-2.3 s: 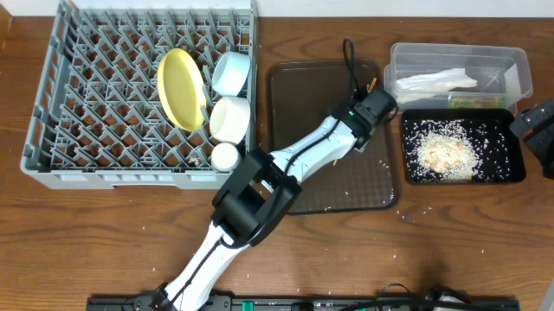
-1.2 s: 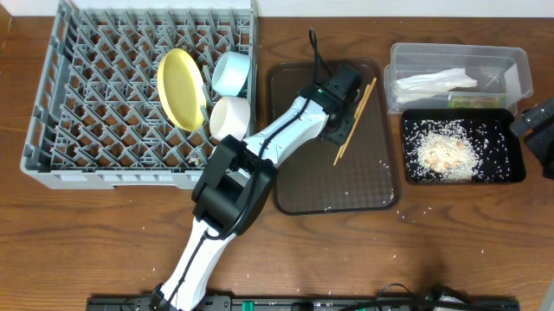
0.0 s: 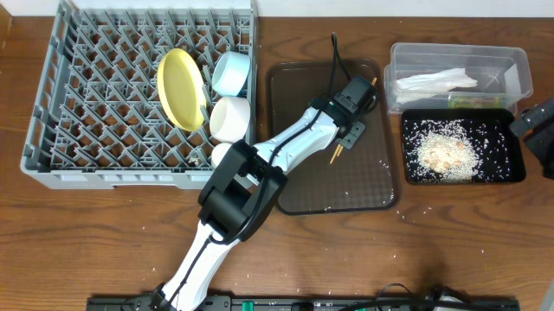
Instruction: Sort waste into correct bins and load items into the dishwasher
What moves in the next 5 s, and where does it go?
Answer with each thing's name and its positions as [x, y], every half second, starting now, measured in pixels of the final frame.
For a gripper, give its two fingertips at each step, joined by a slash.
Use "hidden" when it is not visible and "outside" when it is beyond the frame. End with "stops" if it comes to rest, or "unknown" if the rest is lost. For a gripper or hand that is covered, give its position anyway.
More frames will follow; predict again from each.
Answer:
robot's left gripper: [336, 119]/[350, 130] [340, 109]/[355, 121] [335, 104]/[349, 115] [333, 108]/[347, 118] [333, 110]/[347, 121] [331, 114]/[345, 124] [331, 113]/[345, 123] [333, 107]/[348, 116] [338, 110]/[353, 120] stops

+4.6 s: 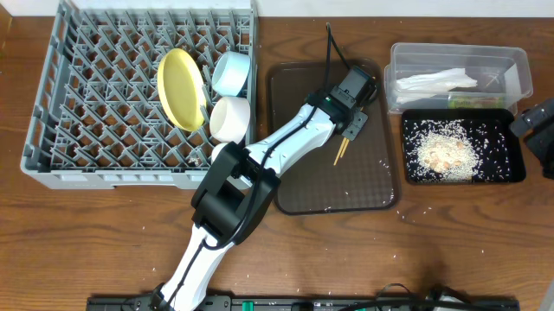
wooden chopstick: [351, 124] [351, 124] [351, 124] [351, 124] [346, 123] [335, 127] [308, 91] [203, 85] [202, 106] [202, 106] hidden
robot's left gripper: [340, 108]/[354, 119] [339, 111]/[353, 122] [337, 115]/[351, 125] [339, 113]/[353, 123] [335, 112]/[350, 120] [337, 116]/[338, 117] [305, 82]/[307, 83] [196, 74]/[198, 74] [176, 90]/[202, 95] [206, 74]/[234, 74] [277, 80]/[304, 85]

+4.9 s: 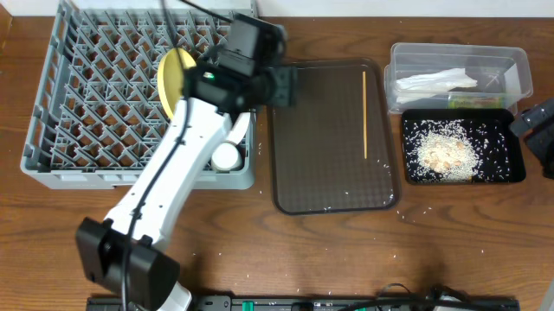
wooden chopstick: [364, 115] [364, 115] [364, 115] [363, 115] [358, 116] hidden hidden hidden [203, 91] [203, 93] [203, 97]
robot's left gripper: [268, 79]/[295, 83] [300, 94]/[324, 100] [335, 109]/[357, 120] [350, 110]/[371, 122] [344, 114]/[363, 125] [347, 121]/[348, 122] [297, 93]/[299, 93] [198, 82]/[200, 82] [173, 100]/[204, 104] [135, 128]/[179, 123] [129, 210]/[174, 192]

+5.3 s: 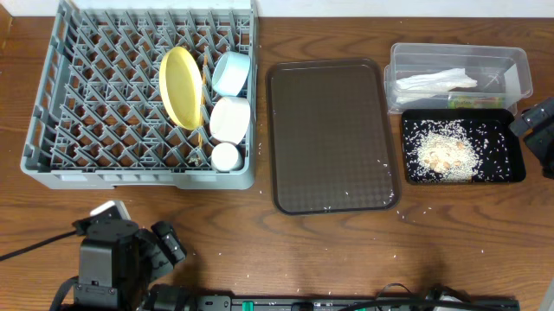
robot's left gripper: [124, 246]/[169, 225] [124, 218]/[169, 198] [98, 193]/[143, 174] [116, 190]/[157, 173] [121, 191]/[161, 175] stops
robot's right gripper: [525, 111]/outside [525, 112]/outside [525, 111]/outside [525, 111]/outside [525, 111]/outside [525, 111]/outside [525, 111]/outside [525, 111]/outside [525, 111]/outside [440, 86]/[491, 101] [419, 159]/[463, 169]

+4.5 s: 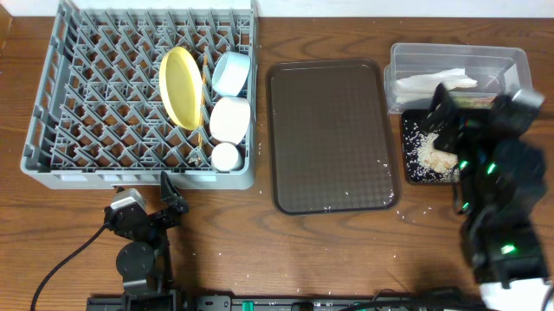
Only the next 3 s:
robot's right gripper: [437, 92]/[487, 106] [419, 161]/[462, 170] [420, 172]/[463, 181] stops

